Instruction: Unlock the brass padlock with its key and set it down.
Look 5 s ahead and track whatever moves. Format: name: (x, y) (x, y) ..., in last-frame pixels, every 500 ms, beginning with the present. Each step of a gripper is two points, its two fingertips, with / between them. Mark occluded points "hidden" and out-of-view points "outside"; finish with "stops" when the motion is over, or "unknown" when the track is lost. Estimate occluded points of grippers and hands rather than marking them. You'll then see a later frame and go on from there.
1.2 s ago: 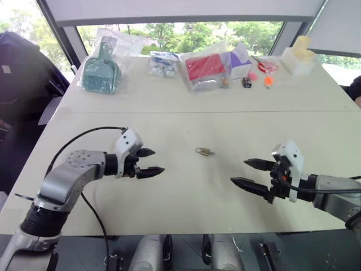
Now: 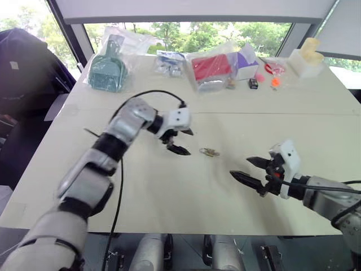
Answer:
brass padlock: (208, 152) (207, 152) (206, 153) (205, 128) (209, 120) (210, 119) (209, 118) (207, 113) (207, 105) (209, 103) (213, 108)
small metal key: (217, 154) (216, 154) (215, 156) (214, 129) (219, 119) (220, 118) (220, 118) (218, 113) (217, 105) (219, 103) (224, 110)
left gripper: (194, 135)/(191, 154) (209, 144)/(205, 162) (211, 150)/(208, 160) (211, 125)/(209, 134) (214, 115)/(212, 126) (215, 114)/(213, 125) (215, 113)/(214, 123) (214, 107)/(213, 118) (213, 98)/(212, 110) (214, 96)/(212, 108) (219, 103)/(214, 115)
right gripper: (246, 159)/(229, 172) (247, 159)/(228, 169) (247, 157)/(227, 166) (231, 141)/(214, 147) (222, 128)/(210, 130) (220, 122)/(212, 123) (219, 117)/(215, 119) (217, 110)/(215, 112) (216, 102)/(215, 104) (216, 101)/(212, 102) (215, 107)/(206, 108)

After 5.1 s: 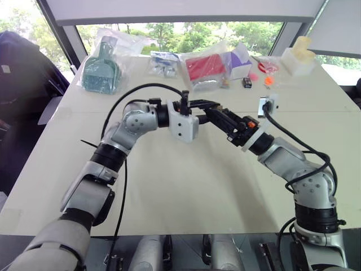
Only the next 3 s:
brass padlock: (214, 110) (214, 113) (215, 117) (213, 117) (210, 116) (210, 121) (218, 148)
small metal key: (225, 111) (225, 114) (227, 118) (225, 118) (221, 118) (222, 125) (228, 152)
left gripper: (220, 104)/(215, 117) (211, 97)/(211, 116) (198, 86)/(203, 114) (199, 86)/(206, 114) (203, 84)/(210, 111) (189, 94)/(199, 117) (176, 141)/(183, 163)
right gripper: (214, 108)/(204, 110) (215, 110)/(209, 111) (216, 114)/(212, 115) (214, 114)/(210, 116) (210, 115)/(206, 116) (211, 121)/(208, 123) (217, 145)/(214, 147)

